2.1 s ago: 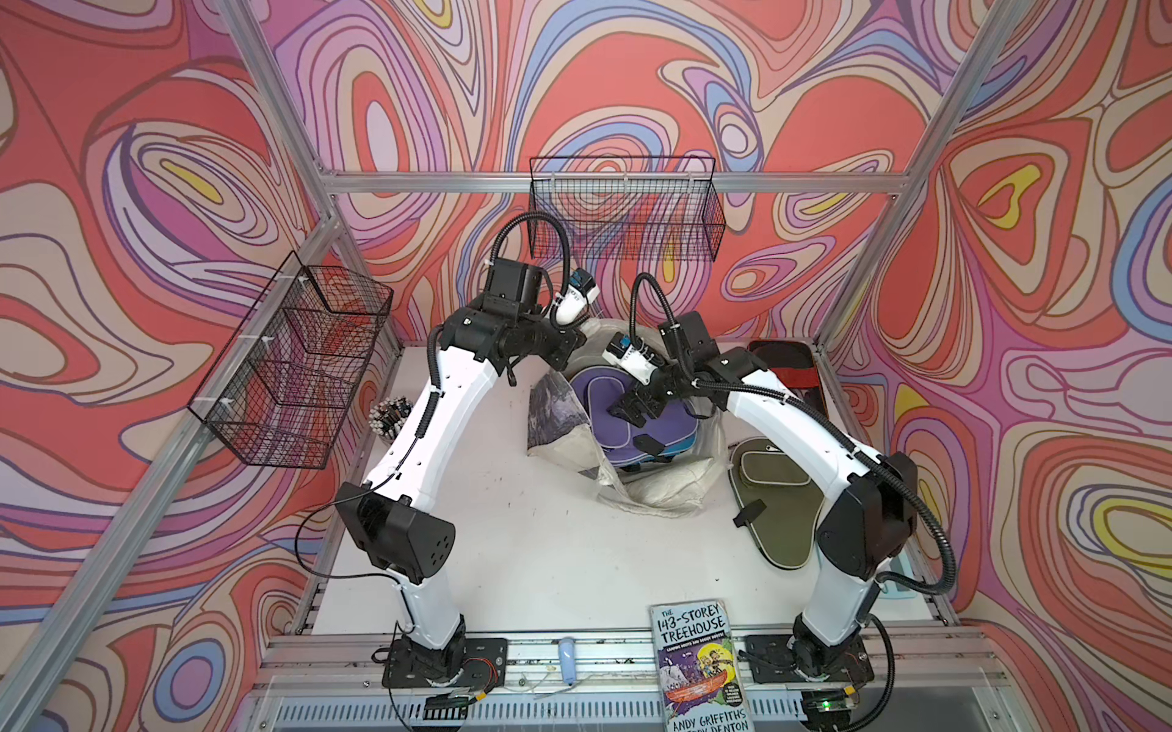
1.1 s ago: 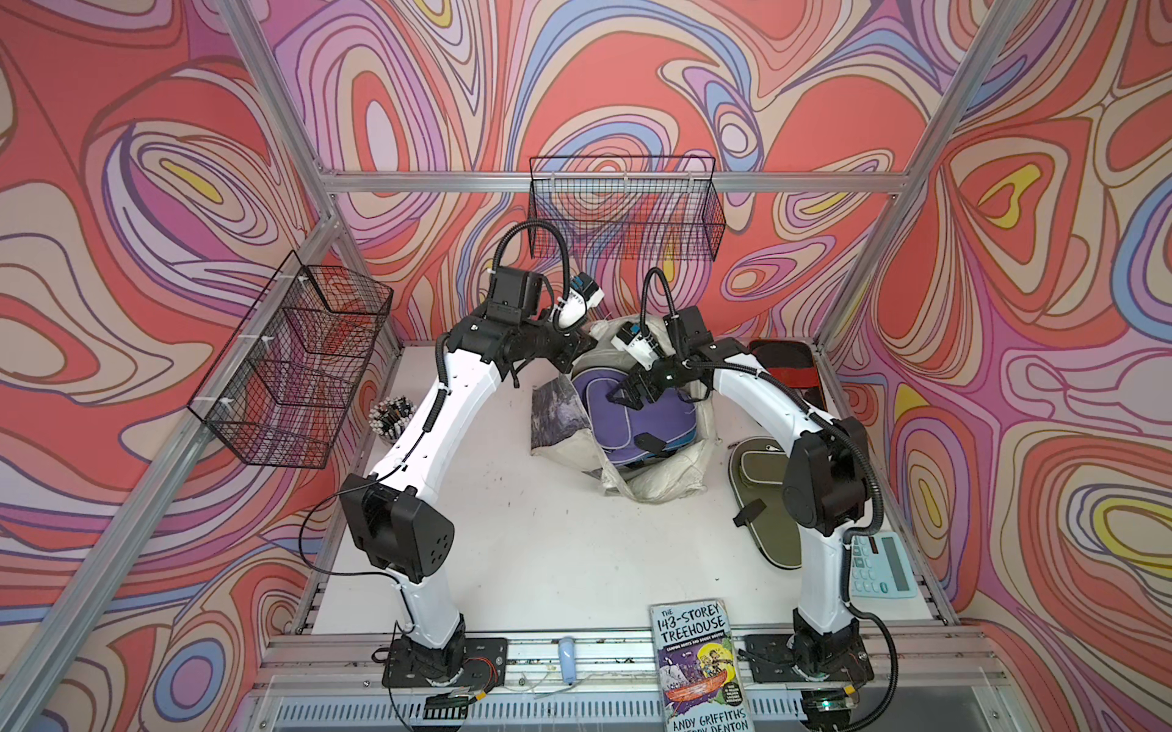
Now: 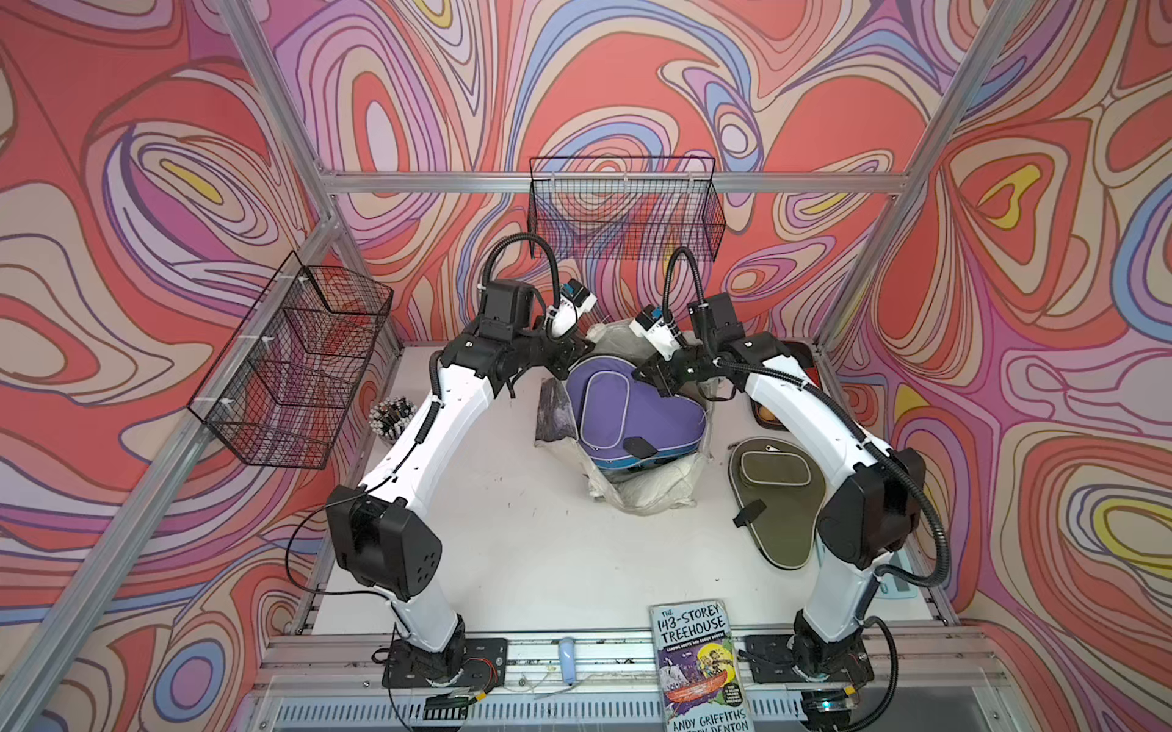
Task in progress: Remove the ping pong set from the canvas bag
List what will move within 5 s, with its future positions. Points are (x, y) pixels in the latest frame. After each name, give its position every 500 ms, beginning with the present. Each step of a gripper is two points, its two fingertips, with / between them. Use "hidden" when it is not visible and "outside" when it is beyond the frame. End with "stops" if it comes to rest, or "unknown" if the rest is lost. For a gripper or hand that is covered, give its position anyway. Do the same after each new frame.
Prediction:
purple paddle case: (630, 410) (627, 401) (628, 376) (638, 343) (651, 310) (722, 280) (776, 313) (748, 353) (722, 356) (712, 370) (713, 377)
robot's left gripper: (592, 344)/(593, 345) (583, 341)/(584, 342) (566, 336)/(568, 337) stops
robot's right gripper: (635, 375)/(635, 374) (638, 366)/(638, 366) (644, 345)/(645, 345) (653, 327)/(653, 327) (670, 291)/(670, 291) (768, 247)/(768, 247) (821, 304)/(821, 304) (777, 337)/(777, 337) (747, 342)/(747, 342) (735, 360)/(735, 360) (738, 371)/(738, 371)

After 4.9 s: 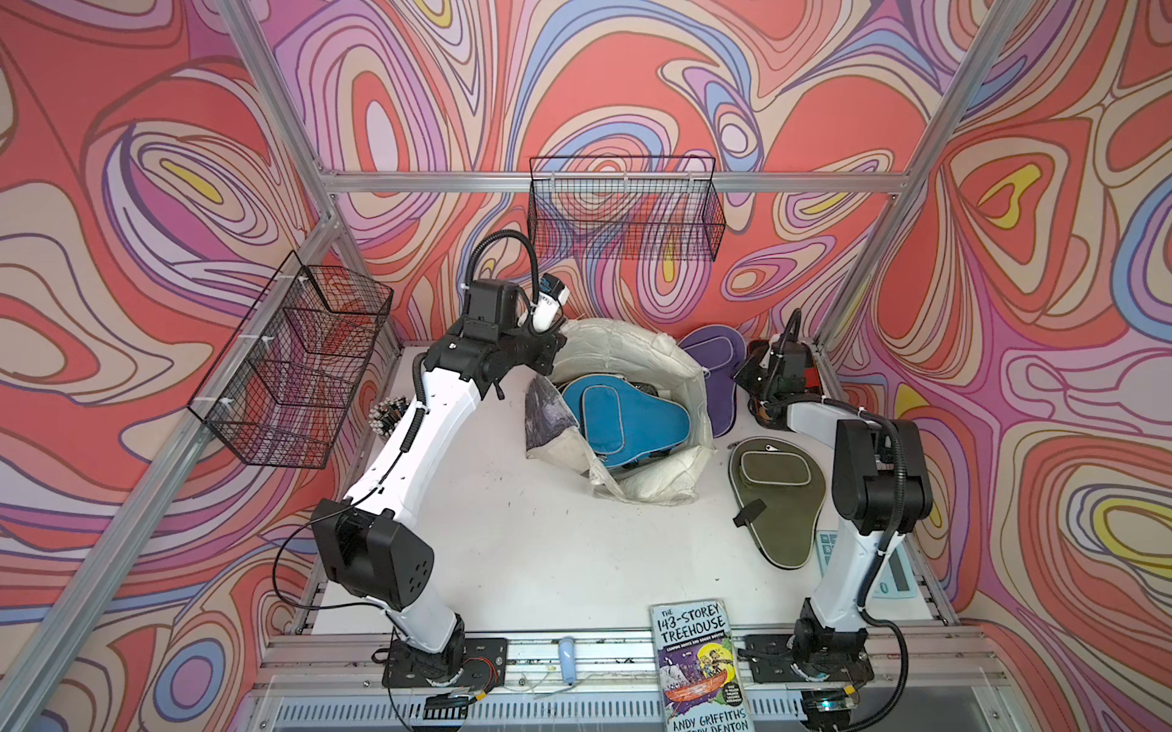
cream canvas bag: (621, 410) (621, 410) (621, 410) (621, 410) (621, 410) (622, 417) (610, 430) (602, 437) stops
blue paddle case: (621, 419) (621, 419) (621, 419) (621, 419) (621, 419) (621, 423) (606, 434) (597, 439) stops
robot's left gripper: (563, 339)/(564, 340) (563, 339)/(564, 340) (563, 339)/(564, 340) (563, 339)/(564, 340) (564, 339)/(565, 340) (563, 342)/(565, 343) (542, 367)/(543, 368) (528, 364)/(530, 365) (538, 358)/(539, 359) (544, 367)/(545, 367) (546, 376)/(547, 377)
robot's right gripper: (738, 366)/(738, 366) (734, 384)/(734, 384) (741, 387)/(741, 388) (742, 382)/(742, 382) (739, 379)/(748, 385) (736, 346)/(763, 364) (710, 339)/(744, 346) (641, 367)/(673, 347) (584, 419)/(609, 388) (571, 434)/(598, 412) (583, 416)/(612, 396)

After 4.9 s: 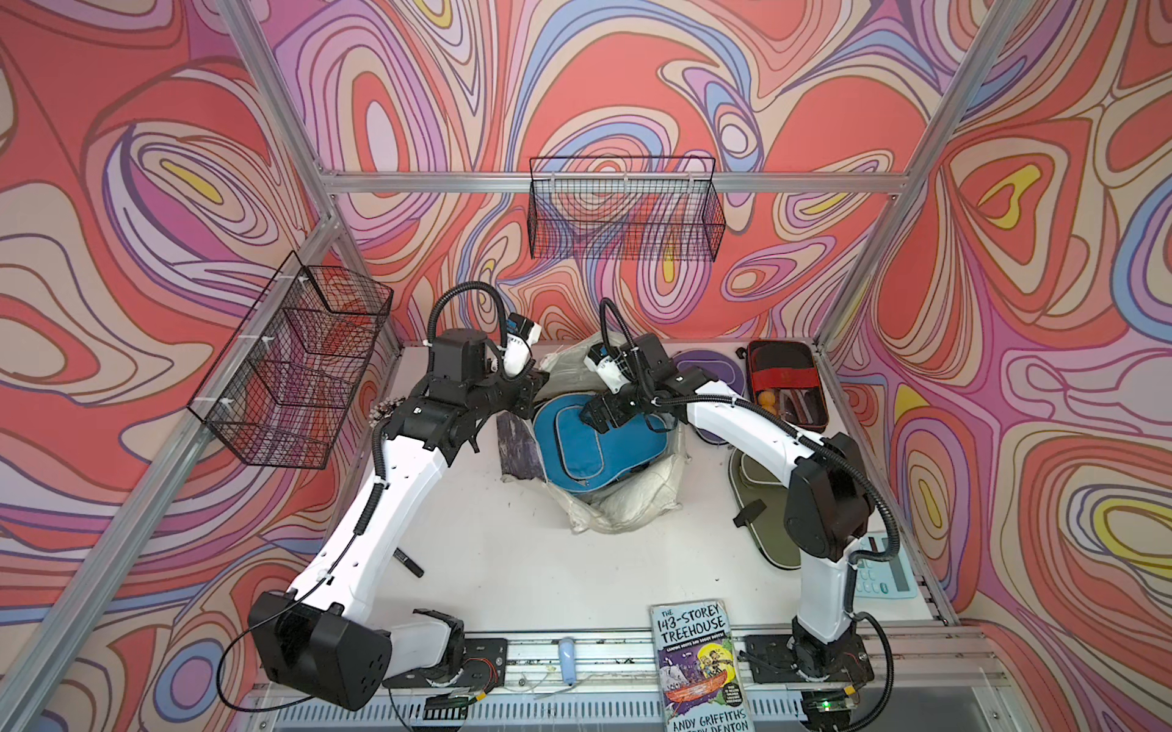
blue paddle case: (597, 441) (597, 440) (597, 436) (594, 434) (595, 435) (597, 437) (597, 437) (593, 434) (593, 432) (594, 426) (596, 413)
robot's right gripper: (582, 416)/(612, 396) (583, 411)/(611, 392) (580, 410)/(605, 391) (574, 416)/(596, 397) (586, 403)/(586, 403) (597, 405)/(597, 405) (601, 406)/(607, 403) (587, 408)/(604, 395) (582, 412)/(595, 400) (591, 408)/(591, 408) (608, 379)/(608, 379)

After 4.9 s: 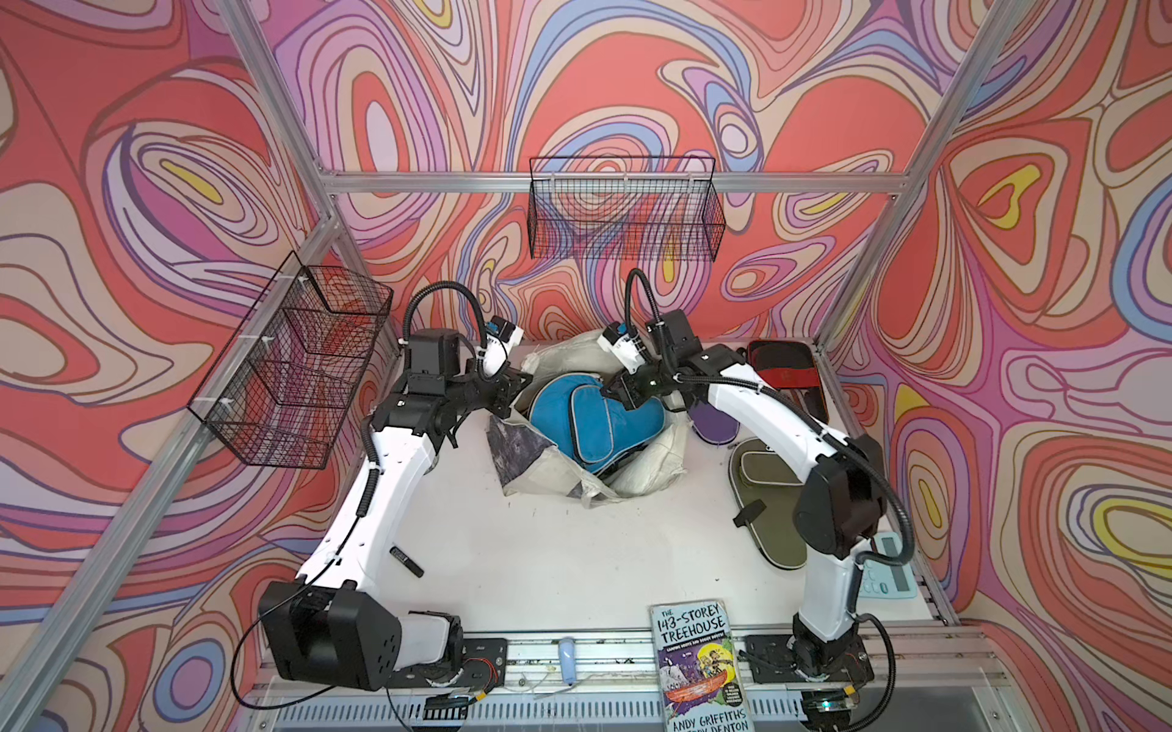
cream canvas bag: (588, 419) (588, 416) (588, 414) (588, 414) (588, 414) (590, 419) (592, 425) (593, 428) (571, 440) (555, 448) (555, 448)
blue paddle case: (595, 421) (597, 382) (624, 340) (708, 315) (733, 368) (696, 381) (670, 370) (644, 364) (631, 385) (627, 402) (632, 406)
black paddle case: hidden hidden (582, 436) (582, 436) (582, 436) (582, 437) (582, 440) (582, 441) (572, 455) (564, 465) (564, 465)
robot's right gripper: (604, 391)/(604, 391) (615, 361)/(616, 361) (641, 312)/(641, 312) (751, 277)/(751, 277) (749, 343)/(749, 343) (703, 361)/(703, 361) (675, 350)/(676, 350) (656, 352)/(656, 352) (645, 375)/(645, 376) (650, 394)/(650, 394) (661, 393)/(661, 393)

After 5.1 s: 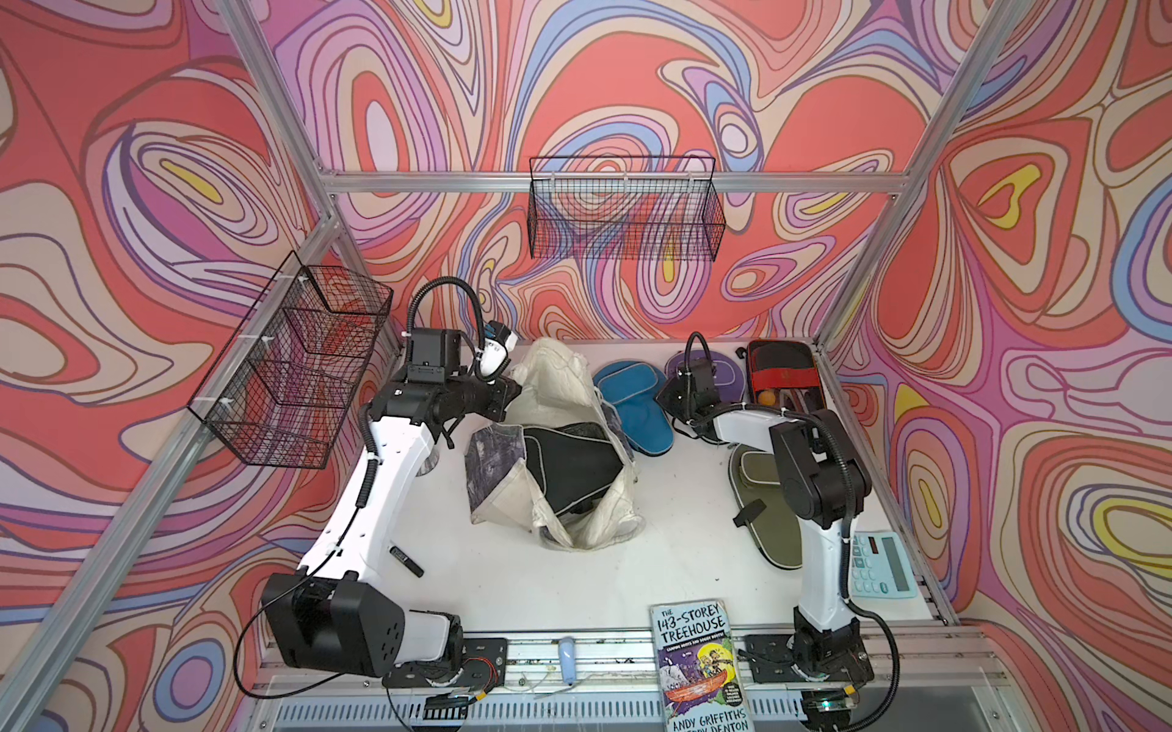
cream canvas bag: (555, 448) (555, 448) (555, 448) (555, 448) (555, 450) (556, 456) (558, 460) (559, 466) (583, 472) (603, 477) (606, 479)
black paddle case: (564, 465) (564, 465) (564, 465) (564, 465) (564, 466) (563, 471) (562, 474) (562, 475) (581, 484) (599, 492) (604, 494)
robot's left gripper: (519, 389)/(520, 390) (519, 390)/(521, 391) (521, 390)/(522, 391) (522, 391)/(524, 391) (522, 391)/(524, 391) (521, 396)/(522, 397) (516, 404)/(518, 405) (514, 408)/(516, 408) (513, 402)/(515, 403) (547, 408)/(548, 408) (550, 400)/(552, 401)
robot's right gripper: (662, 392)/(662, 392) (660, 383)/(660, 383) (661, 381)/(661, 381) (657, 381)/(657, 381) (640, 367)/(665, 391) (630, 339)/(661, 348) (574, 401)/(608, 378) (612, 406)/(614, 405) (645, 402)/(646, 402) (689, 409)/(690, 409) (630, 399)/(669, 368)

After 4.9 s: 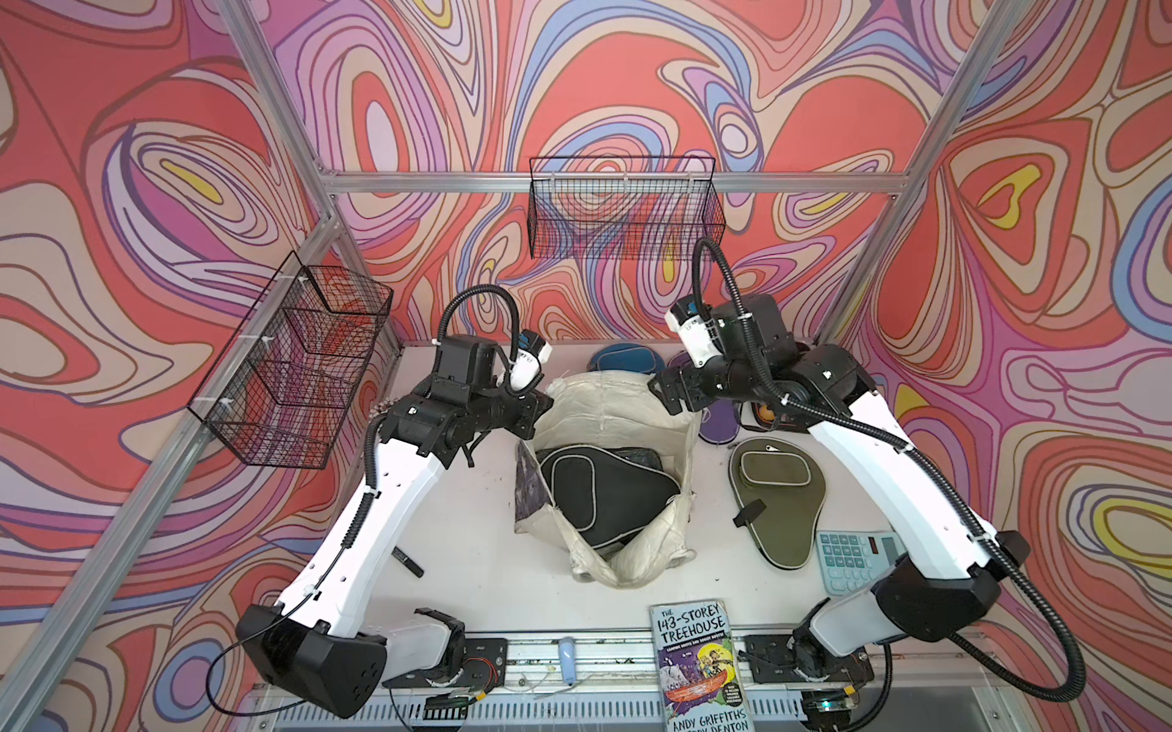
black paddle case: (604, 494) (604, 494) (608, 498) (607, 496) (606, 494) (609, 495) (613, 488) (618, 449) (625, 406) (623, 343) (607, 314)
robot's left gripper: (549, 401)/(551, 402) (552, 401)/(554, 402) (558, 407)/(560, 408) (563, 407)/(565, 408) (568, 408)/(569, 408) (568, 408)/(569, 409) (568, 405)/(569, 406) (563, 401)/(565, 402) (530, 372)/(565, 393) (521, 375)/(563, 400) (546, 361)/(582, 380)
robot's right gripper: (649, 387)/(693, 364) (598, 478)/(623, 439) (576, 489)/(601, 458) (584, 474)/(610, 447) (583, 481)/(601, 464) (594, 468)/(595, 467) (605, 456)/(606, 455) (619, 418)/(619, 418) (636, 380)/(636, 380) (646, 312)/(646, 312) (645, 279)/(645, 279)

